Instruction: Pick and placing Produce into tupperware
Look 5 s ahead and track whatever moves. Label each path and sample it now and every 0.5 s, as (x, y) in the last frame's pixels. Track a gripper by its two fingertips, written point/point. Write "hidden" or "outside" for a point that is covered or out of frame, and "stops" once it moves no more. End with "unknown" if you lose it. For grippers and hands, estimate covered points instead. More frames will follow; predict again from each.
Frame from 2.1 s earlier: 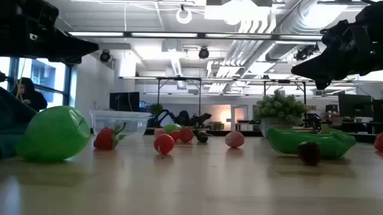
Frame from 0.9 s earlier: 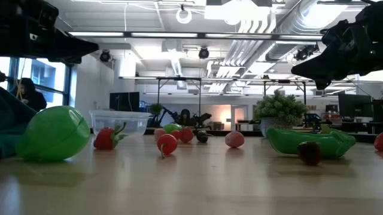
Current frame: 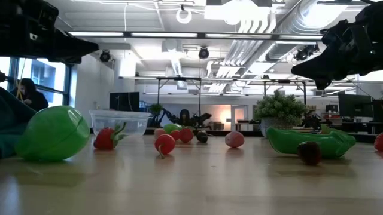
clear plastic container: (120, 124) (120, 124) (120, 124) (120, 124) (120, 124) (120, 124) (121, 124) (127, 123) (136, 122) (148, 122) (159, 123)
red strawberry: (187, 135) (187, 135) (187, 135) (187, 135) (187, 135) (187, 135) (187, 135) (187, 135) (188, 135) (197, 136) (207, 137)
small light green fruit: (172, 131) (172, 131) (172, 131) (172, 131) (172, 131) (172, 131) (172, 131) (173, 131) (180, 131) (188, 131) (193, 131)
robot's left gripper: (99, 48)/(99, 48) (100, 45)/(100, 45) outside outside (121, 42)/(122, 42) (126, 101)/(126, 100) (140, 118)/(140, 118) (152, 120)/(152, 120) (161, 118)/(161, 118) (176, 128)/(176, 128) (194, 118)/(194, 118)
robot's right gripper: (293, 71)/(292, 72) (293, 71)/(292, 72) (292, 70)/(292, 72) (291, 35)/(290, 37) (294, 18)/(294, 20) (297, 20)/(297, 23) (298, 30)/(298, 32) (298, 32)/(298, 34) (299, 29)/(299, 32) (300, 26)/(300, 29) (300, 26)/(300, 29)

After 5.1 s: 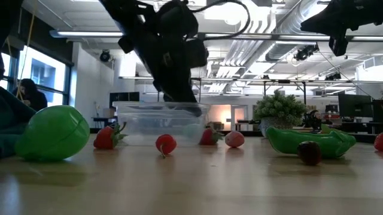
clear plastic container: (162, 123) (172, 123) (179, 123) (187, 123) (194, 123) (202, 124) stops
red strawberry: (209, 137) (220, 137) stops
pink oval fruit: (235, 139) (235, 139) (235, 139) (239, 139) (243, 139) (248, 139) stops
red cherry with stem: (166, 144) (165, 144) (165, 144) (167, 145) (168, 146) (169, 147) (165, 147) (162, 146) (160, 147) (157, 146) (165, 147)
robot's left gripper: (198, 115)/(198, 115) (216, 112)/(216, 112) (214, 114)/(214, 114) (223, 124)/(223, 124) (225, 115)/(225, 115) (215, 119)/(215, 119) (220, 116)/(220, 116) (217, 117)/(217, 117) (212, 73)/(212, 73) (178, 22)/(178, 22) (148, 16)/(148, 16)

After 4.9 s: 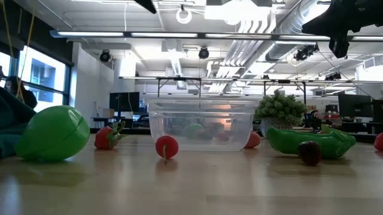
robot's left gripper: (153, 13)/(152, 13) (137, 23)/(137, 23) (131, 19)/(131, 19) (117, 13)/(117, 13) (102, 14)/(102, 13) (104, 18)/(104, 18) stops
robot's right gripper: (301, 29)/(301, 31) (300, 25)/(300, 28) (303, 21)/(302, 24) (308, 7)/(307, 10) (315, 15)/(313, 18) (329, 19)/(326, 29) (355, 57)/(355, 64) (367, 102)/(367, 105) outside/(380, 126) outside/(381, 136) outside/(379, 134)

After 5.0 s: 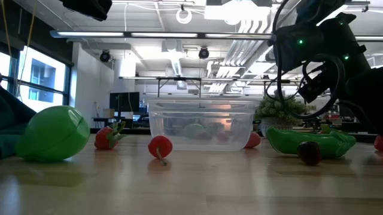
red strawberry: (382, 142) (382, 143) (382, 143) (381, 142) (374, 133) (348, 106) (252, 16) (204, 66) (204, 125) (205, 125) (199, 134)
robot's right gripper: outside/(379, 134) outside outside outside outside (349, 112)/(346, 114) (243, 8)/(245, 17) (199, 67)/(202, 74) (202, 126)/(204, 129) stops

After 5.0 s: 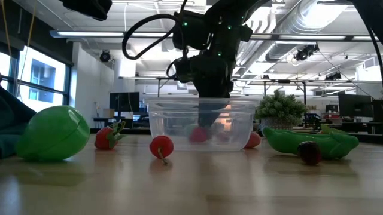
red strawberry: (327, 137) (327, 137) (327, 137) (327, 137) (327, 137) (327, 137) (327, 137) (327, 137) (326, 137) (325, 137) (316, 136)
robot's right gripper: (201, 125)/(204, 129) (202, 52)/(206, 60) (258, 32)/(264, 44) (309, 78)/(332, 88) (307, 113)/(334, 119) (305, 128)/(333, 133) (305, 134)/(343, 139) (306, 151)/(346, 155) (309, 151)/(346, 155) (312, 151)/(332, 154) (304, 150)/(324, 153)

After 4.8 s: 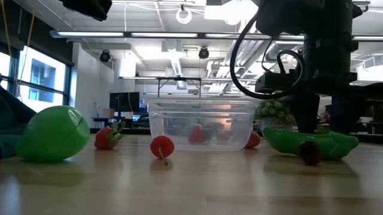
red strawberry: (322, 137) (308, 134) (259, 66) (232, 93) (211, 120) (211, 127) (210, 134) (204, 135) stops
robot's right gripper: (309, 151)/(330, 153) (293, 146)/(312, 150) (243, 69)/(257, 75) (201, 58)/(212, 66) (205, 126)/(214, 130) (205, 127)/(214, 130) (203, 127)/(214, 131) (195, 46)/(206, 54) (275, 33)/(288, 43) (290, 76)/(301, 80) (303, 99)/(311, 107)

